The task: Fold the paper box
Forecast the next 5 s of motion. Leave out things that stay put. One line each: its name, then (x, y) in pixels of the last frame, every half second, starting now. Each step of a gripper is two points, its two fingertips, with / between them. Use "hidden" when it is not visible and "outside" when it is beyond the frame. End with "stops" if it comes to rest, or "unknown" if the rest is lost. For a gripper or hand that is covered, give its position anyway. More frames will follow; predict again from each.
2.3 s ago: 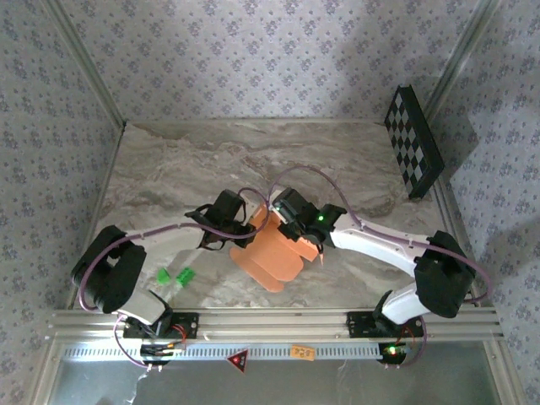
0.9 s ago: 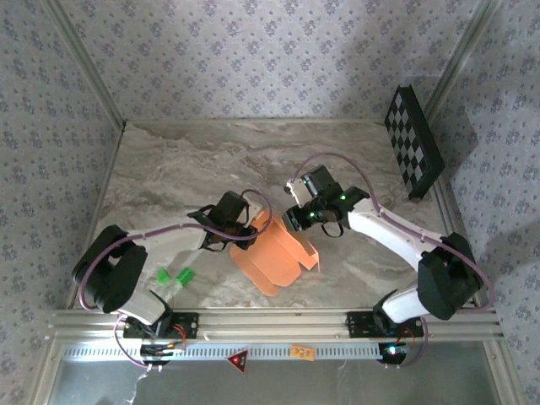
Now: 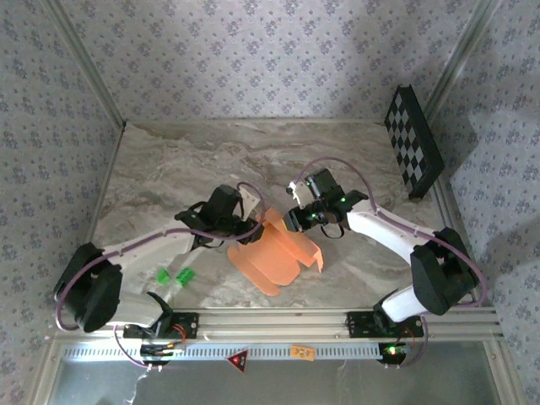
robot's left gripper: (254, 224)/(262, 229) (257, 202)/(267, 207) (262, 215)/(270, 218) (261, 215)/(268, 216) (261, 215)/(268, 216) (260, 214)/(267, 216) (252, 207)/(261, 210) (239, 215)/(248, 220) (250, 221)/(258, 227) (258, 221)/(264, 227) (265, 218)/(268, 221)

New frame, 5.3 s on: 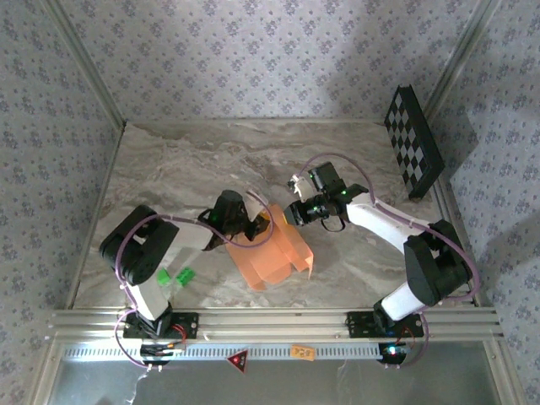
robot's right gripper: (285, 218)/(288, 216) (285, 218)/(288, 216) (284, 218)/(288, 216) (284, 218)/(288, 216) (284, 214)/(291, 212) (283, 205)/(289, 203) (286, 204)/(289, 203) (280, 202)/(288, 200) (276, 209)/(282, 207) stops

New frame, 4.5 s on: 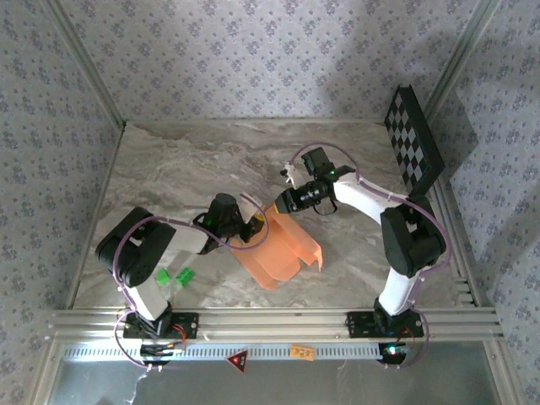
orange paper box: (274, 247) (271, 246) (271, 242) (273, 246) (274, 247) (274, 247) (274, 247) (285, 241) (296, 234) stops
robot's left gripper: (262, 218)/(264, 220) (263, 218)/(265, 219) (266, 216)/(267, 217) (261, 206)/(266, 210) (265, 187)/(272, 193) (274, 200)/(280, 204) (272, 201)/(277, 204) (263, 204)/(269, 207) (258, 211)/(265, 214) stops
robot's right gripper: (275, 210)/(281, 208) (274, 209)/(279, 208) (275, 208)/(281, 207) (280, 208)/(286, 207) (283, 202)/(291, 200) (296, 214)/(305, 212) (295, 237)/(304, 237) (301, 219)/(309, 219) (292, 199)/(301, 198) (297, 201)/(312, 201) (301, 199)/(316, 199)

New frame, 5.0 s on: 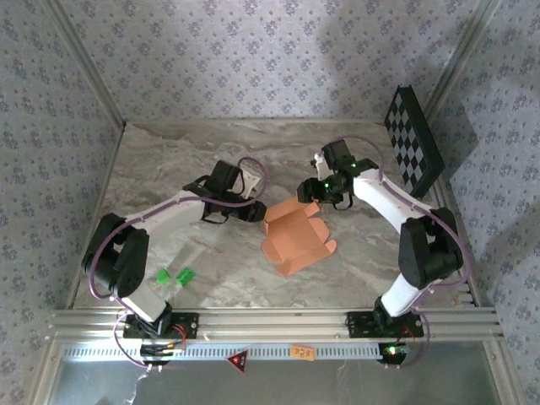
robot's right gripper: (300, 199)/(316, 199) (296, 196)/(309, 197) (297, 199)/(305, 202) (300, 199)/(307, 202) (312, 208)/(323, 212) (316, 204)/(324, 209) (312, 203)/(318, 206) (309, 202)/(315, 206) (304, 205)/(309, 208) (301, 205)/(304, 208) (297, 206)/(301, 210)

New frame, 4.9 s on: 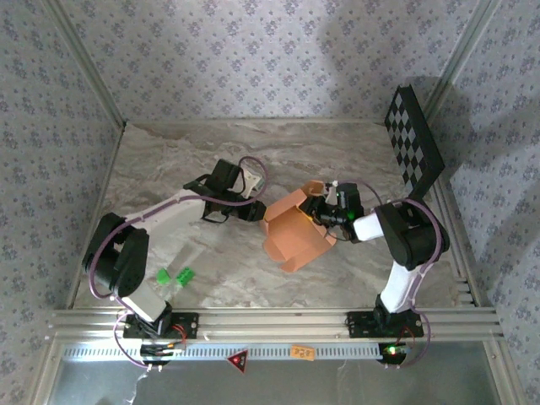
orange paper box: (298, 227) (297, 226) (296, 228) (294, 232) (291, 232) (286, 233) (283, 235) (278, 236) stops
robot's left gripper: (258, 212)/(264, 213) (258, 212)/(264, 214) (256, 212)/(262, 214) (254, 213)/(260, 215) (245, 221)/(251, 223) (239, 218)/(248, 221) (250, 202)/(260, 207) (257, 206)/(266, 211) (257, 210)/(265, 215) stops
robot's right gripper: (297, 206)/(301, 210) (298, 209)/(300, 211) (296, 210)/(298, 210) (297, 216)/(301, 217) (317, 221)/(323, 223) (316, 227)/(324, 230) (308, 229)/(316, 232) (311, 217)/(323, 218) (301, 187)/(311, 183) (297, 193)/(305, 188) (293, 188)/(299, 179)

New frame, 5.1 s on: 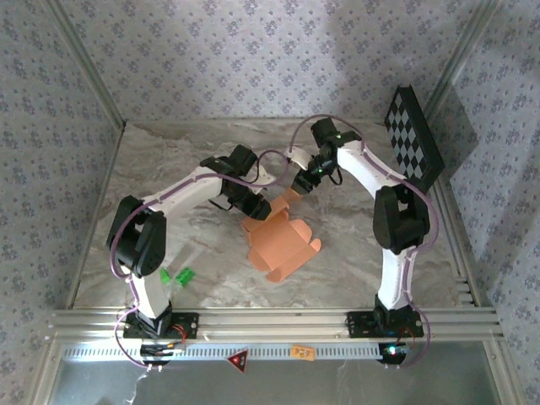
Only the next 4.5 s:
robot's right gripper: (293, 190)/(298, 180) (297, 194)/(298, 192) (300, 198)/(301, 197) (299, 200)/(300, 200) (299, 201)/(301, 201) (297, 216)/(300, 217) (296, 220)/(298, 222) (293, 221)/(295, 223) (292, 223)/(303, 230) (293, 211)/(309, 210)

